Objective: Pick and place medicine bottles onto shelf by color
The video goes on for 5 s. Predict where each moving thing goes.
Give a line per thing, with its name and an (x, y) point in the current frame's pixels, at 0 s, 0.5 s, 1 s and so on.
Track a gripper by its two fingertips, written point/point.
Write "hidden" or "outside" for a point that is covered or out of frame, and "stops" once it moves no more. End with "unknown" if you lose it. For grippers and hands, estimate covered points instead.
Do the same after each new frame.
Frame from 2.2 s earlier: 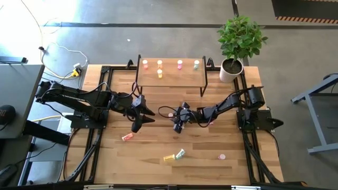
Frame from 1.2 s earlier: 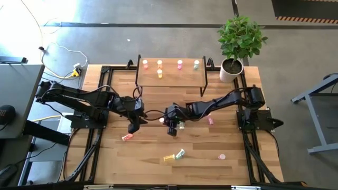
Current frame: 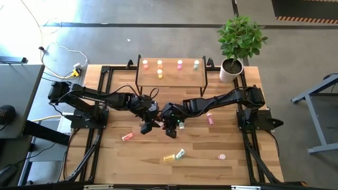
red medicine bottle with white cap: (162, 126) (162, 127) (162, 128) (162, 128) (161, 128) (161, 123) (161, 113) (158, 100) (155, 88) (147, 73) (144, 68)
robot's left gripper: (161, 122)/(160, 127) (162, 123)/(161, 128) (161, 125)/(160, 129) (161, 125)/(160, 129) (161, 125)/(160, 128) (160, 121)/(160, 124) (161, 109)/(161, 112) (163, 99)/(164, 102) (156, 85)/(157, 88) (145, 71)/(147, 74) (142, 70)/(145, 73)
robot's right gripper: (163, 128)/(163, 126) (162, 129)/(163, 127) (161, 130)/(162, 128) (161, 130)/(162, 128) (161, 130)/(162, 126) (163, 129)/(165, 124) (167, 114)/(169, 108) (169, 108)/(171, 102) (174, 96)/(177, 91) (179, 84)/(182, 79) (182, 79)/(185, 74)

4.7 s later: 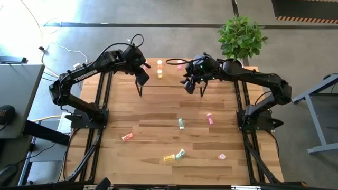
red medicine bottle with white cap: (144, 67) (144, 68) (145, 70) (145, 71) stops
robot's left gripper: (142, 70)/(144, 73) (144, 72)/(146, 74) (143, 71)/(146, 73) (143, 71)/(146, 73) (143, 70)/(147, 74) (140, 67)/(145, 72) (145, 76)/(148, 82) (150, 94)/(151, 101) (149, 112)/(149, 118) (151, 118)/(151, 126) (151, 118)/(152, 125)
robot's right gripper: (181, 82)/(184, 77) (182, 78)/(185, 73) (182, 78)/(185, 73) (182, 78)/(185, 73) (182, 78)/(185, 73) (186, 80)/(190, 75) (188, 96)/(192, 93) (192, 113)/(197, 112) (201, 131)/(207, 129) (212, 149)/(218, 147) (220, 155)/(226, 152)

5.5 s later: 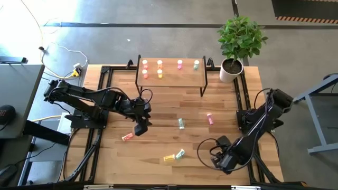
pink medicine bottle with white cap: hidden hidden hidden hidden hidden hidden (181, 74) (180, 70) (180, 66) (180, 68) (181, 73)
robot's left gripper: (151, 118)/(152, 124) (151, 117)/(152, 124) (151, 117)/(152, 124) (151, 109)/(153, 115) (151, 95)/(152, 101) (150, 90)/(152, 96) (150, 89)/(152, 95) stops
robot's right gripper: (220, 158)/(226, 154) (219, 159)/(225, 155) (221, 158)/(225, 157) (205, 162)/(208, 160) (184, 139)/(187, 137) (180, 109)/(183, 107) (182, 76)/(185, 73) (186, 62)/(188, 59) (183, 68)/(184, 65) (183, 68)/(184, 65) (182, 76)/(182, 73)

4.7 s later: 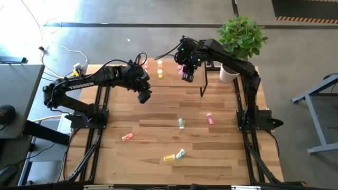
robot's right gripper: (184, 72)/(185, 69) (183, 76)/(183, 72) (182, 77)/(182, 73) (182, 77)/(182, 73) (182, 77)/(182, 72) (180, 77)/(181, 72) (179, 74)/(179, 70) (182, 67)/(183, 63) (189, 69)/(191, 66) (190, 77)/(192, 73) (186, 77)/(188, 74)

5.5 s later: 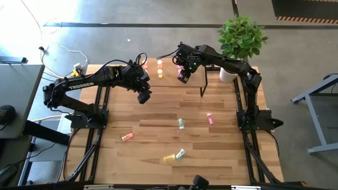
robot's left gripper: (149, 87)/(152, 92) (149, 87)/(152, 92) (145, 90)/(147, 96) (144, 99)/(146, 105) (136, 108)/(137, 114) (134, 116)/(135, 123) (134, 118)/(134, 125) (135, 118)/(136, 126) stops
robot's right gripper: (183, 76)/(185, 72) (186, 76)/(189, 72) (187, 81)/(190, 77) (184, 94)/(186, 90) (186, 108)/(189, 104) (191, 122)/(195, 119) (196, 143)/(200, 140) (191, 157)/(195, 154) (183, 158)/(188, 158) (181, 155)/(185, 157) (178, 158)/(183, 159)

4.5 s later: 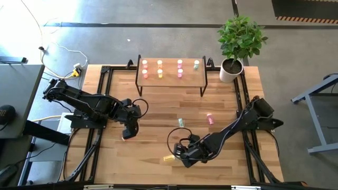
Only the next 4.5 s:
green medicine bottle with white cap: hidden hidden hidden (181, 155) (182, 156) (183, 156) hidden (182, 125) (197, 97) (209, 80)
robot's left gripper: (136, 119)/(137, 126) (137, 119)/(138, 126) (137, 119)/(138, 126) (137, 119)/(138, 126) (137, 119)/(138, 126) (137, 118)/(138, 125) (137, 118)/(138, 125) (138, 118)/(139, 125) (140, 113)/(141, 120) (144, 103)/(146, 110)
robot's right gripper: (181, 155)/(185, 157) (178, 158)/(183, 159) (176, 156)/(181, 158) (178, 156)/(183, 158) (181, 153)/(185, 155) (183, 153)/(186, 154) (175, 148)/(177, 148) (179, 127)/(181, 127) (195, 97)/(197, 97) (214, 71)/(217, 71)

